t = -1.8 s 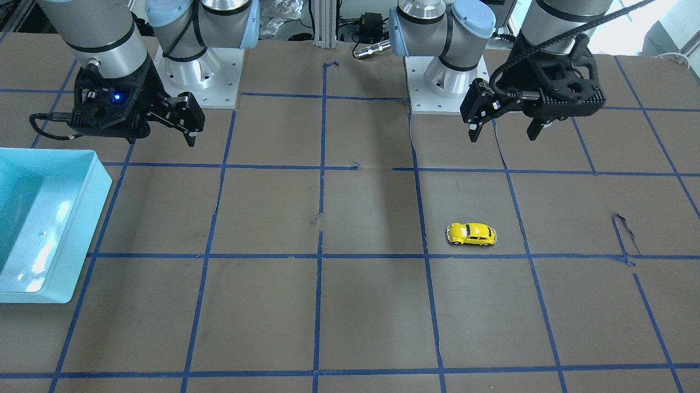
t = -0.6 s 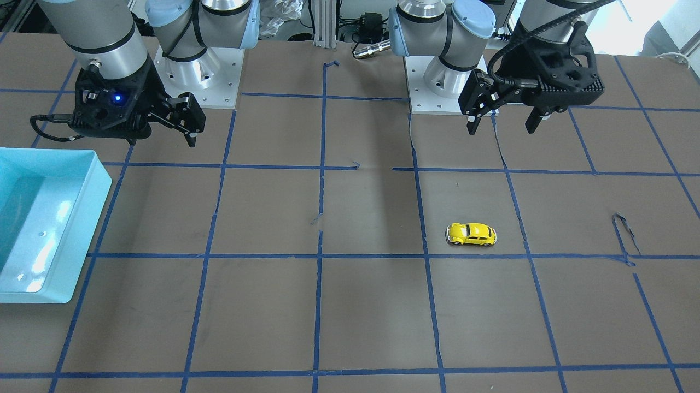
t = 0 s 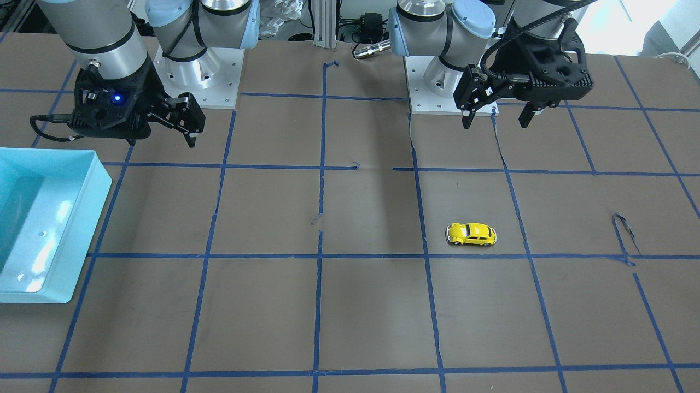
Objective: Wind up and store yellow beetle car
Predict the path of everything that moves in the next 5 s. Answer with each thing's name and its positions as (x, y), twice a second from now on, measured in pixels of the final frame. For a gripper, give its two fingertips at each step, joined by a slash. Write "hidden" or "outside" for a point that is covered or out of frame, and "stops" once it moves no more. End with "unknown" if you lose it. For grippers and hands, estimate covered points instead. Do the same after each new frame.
robot's left gripper: (519, 124)/(467, 126) (517, 126)/(466, 126) (518, 138)/(467, 134) (507, 164)/(460, 148) (507, 199)/(473, 169) (493, 216)/(474, 181) (490, 228)/(483, 196) (490, 241)/(483, 210) (487, 244)/(477, 214) (477, 245)/(468, 216) (477, 246)/(469, 217)

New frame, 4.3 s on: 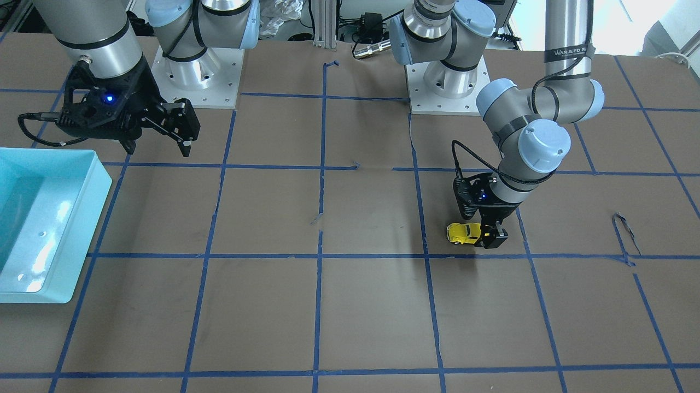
yellow beetle toy car: (471, 234) (471, 234) (471, 234) (471, 234) (485, 232) (500, 231) (512, 230) (519, 229) (526, 228) (485, 230) (393, 235)
robot's left gripper: (477, 244)/(468, 215) (477, 245)/(470, 216) (475, 246)/(468, 218) (472, 242)/(468, 225) (481, 241)/(477, 225) (498, 241)/(493, 225) (518, 238)/(512, 223) (527, 238)/(521, 222) (529, 238)/(523, 222) (536, 244)/(524, 214) (537, 244)/(524, 213)

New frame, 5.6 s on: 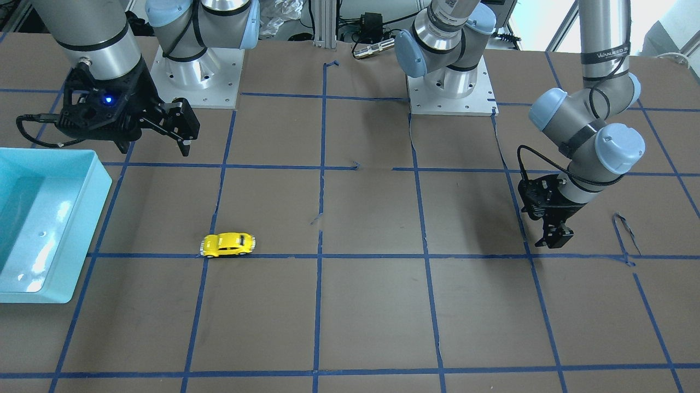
yellow beetle toy car: (227, 245) (182, 248) (137, 251) (114, 252) stops
robot's left gripper: (537, 244)/(524, 213) (539, 244)/(524, 213) (547, 247)/(527, 215) (530, 229)/(495, 197) (499, 195)/(450, 174) (495, 153)/(442, 144) (513, 132)/(458, 129) (519, 144)/(464, 142) stops
robot's right gripper: (185, 151)/(130, 149) (182, 153)/(127, 151) (172, 169)/(118, 166) (148, 191)/(91, 206) (143, 205)/(98, 238) (130, 215)/(100, 254) (124, 231)/(103, 271) (123, 238)/(104, 278) (122, 236)/(103, 274) (125, 237)/(109, 273) (124, 248)/(115, 268)

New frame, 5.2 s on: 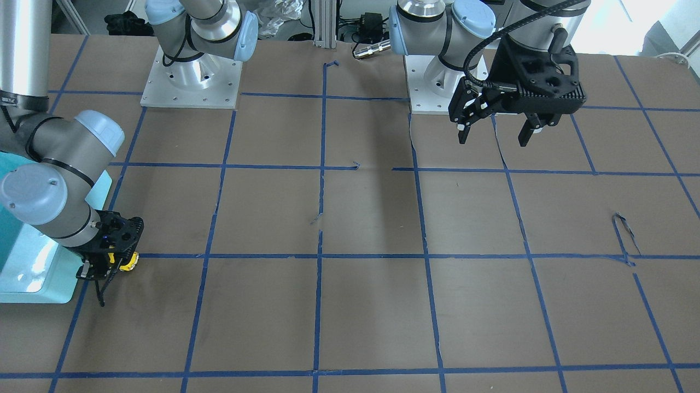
yellow beetle toy car: (113, 259) (113, 255) (83, 244) (10, 224) (14, 226) (18, 227) (29, 235) (36, 241) stops
robot's right gripper: (124, 248)/(115, 269) (147, 251)/(139, 272) (91, 232)/(79, 256) (12, 213)/outside (10, 215)/outside (28, 219)/(17, 240) (38, 223)/(27, 244) (35, 214)/(0, 251) (5, 200)/outside (45, 181)/outside (116, 165)/(65, 154)

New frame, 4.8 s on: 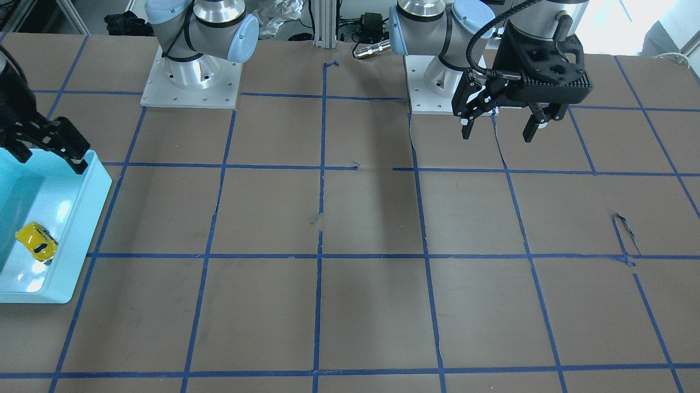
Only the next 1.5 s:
robot's right gripper: (82, 170)/(30, 160) (143, 164)/(93, 154) (157, 167)/(108, 156) (173, 156)/(124, 144)

